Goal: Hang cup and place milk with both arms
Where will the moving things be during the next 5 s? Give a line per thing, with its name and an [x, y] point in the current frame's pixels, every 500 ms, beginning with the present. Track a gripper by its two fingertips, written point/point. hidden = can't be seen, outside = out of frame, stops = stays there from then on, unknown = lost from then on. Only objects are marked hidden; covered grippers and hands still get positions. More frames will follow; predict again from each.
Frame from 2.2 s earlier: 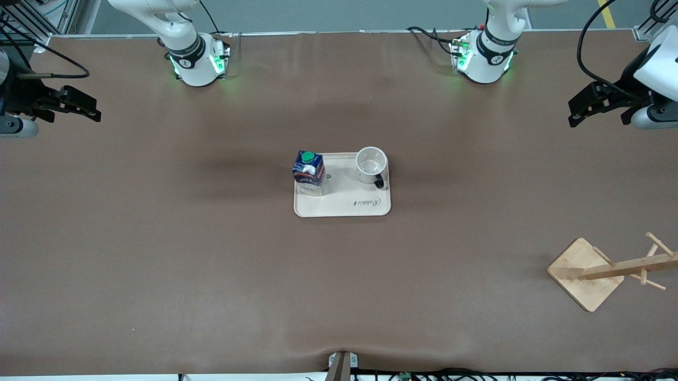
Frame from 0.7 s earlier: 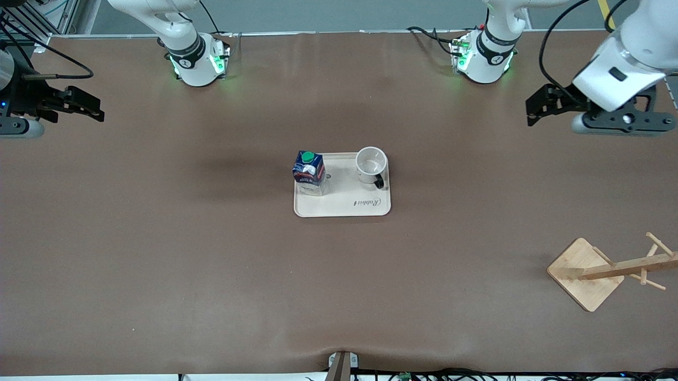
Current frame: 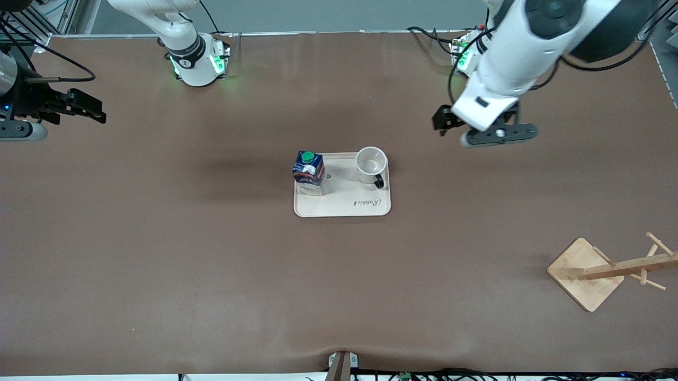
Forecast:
blue milk carton: [309, 173] [309, 173] [309, 173] [309, 173] [309, 173] [309, 173] [309, 173] [309, 172] [303, 168] [298, 163] [283, 162]
white smiley mug: [372, 166] [372, 166] [371, 167] [370, 167] [372, 168] [407, 180] [441, 192] [477, 203] [523, 206] [568, 208] [609, 210]
robot's left gripper: [442, 131]/[480, 127] [394, 145]/[426, 139] [374, 157]/[400, 148] [373, 158]/[388, 151] [379, 158]/[381, 158] [385, 165]/[387, 164] [429, 176]/[431, 175] [498, 196]/[501, 195] [580, 211]/[583, 210] [609, 216]/[612, 216] [630, 205]/[632, 205]
robot's right gripper: [61, 120]/[103, 119] [62, 120]/[104, 119] [63, 121]/[104, 120] [63, 124]/[105, 122] [86, 140]/[126, 137] [143, 153]/[179, 151] [211, 152]/[244, 156] [273, 150]/[304, 156] [287, 163]/[317, 168] [293, 170]/[316, 175] [262, 153]/[283, 159]

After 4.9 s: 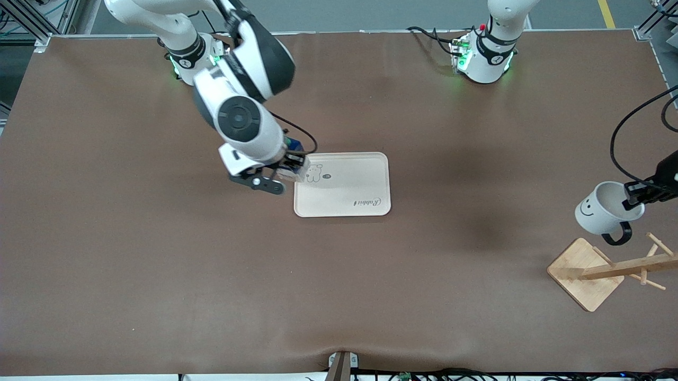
blue milk carton: [293, 160] [223, 172] [152, 184] [129, 192] [131, 194] [134, 195] [135, 194] [136, 191] stops
white smiley mug: [607, 210] [619, 210] [631, 210] [635, 214] [638, 214] [637, 230] [630, 255] [632, 249] [635, 243] [633, 248] [632, 251]
robot's left gripper: [625, 206]/[628, 206] [640, 204]/[643, 204] [653, 208]/[656, 208] [655, 214]/[657, 214] [659, 213]/[662, 214] [658, 220]/[667, 221] [638, 216]/[670, 217] [613, 185]/[654, 184] [621, 170]/[666, 167] [621, 163]/[667, 161] [595, 126]/[646, 125]
robot's right gripper: [271, 157]/[293, 163] [183, 163]/[205, 168] [122, 185]/[143, 188] [104, 195]/[124, 197] [108, 197]/[127, 199] [105, 198]/[132, 201] [105, 197]/[134, 200] [107, 189]/[136, 192] [100, 189]/[130, 190] [89, 195]/[121, 194] [59, 158]/[98, 153]

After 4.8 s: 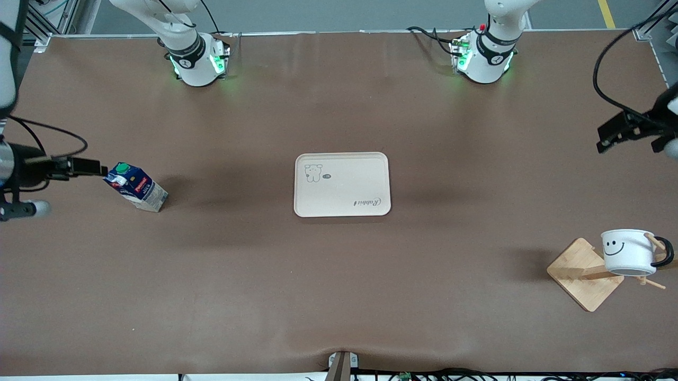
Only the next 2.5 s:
robot's left gripper: [601, 149]/[650, 148] [588, 110]/[639, 109] [587, 102]/[637, 102] [592, 104]/[642, 103] [589, 106]/[639, 105] [585, 109]/[634, 109]
robot's right gripper: [70, 176]/[105, 171] [65, 127]/[106, 128] [53, 114]/[96, 117] [38, 116]/[81, 117] stops

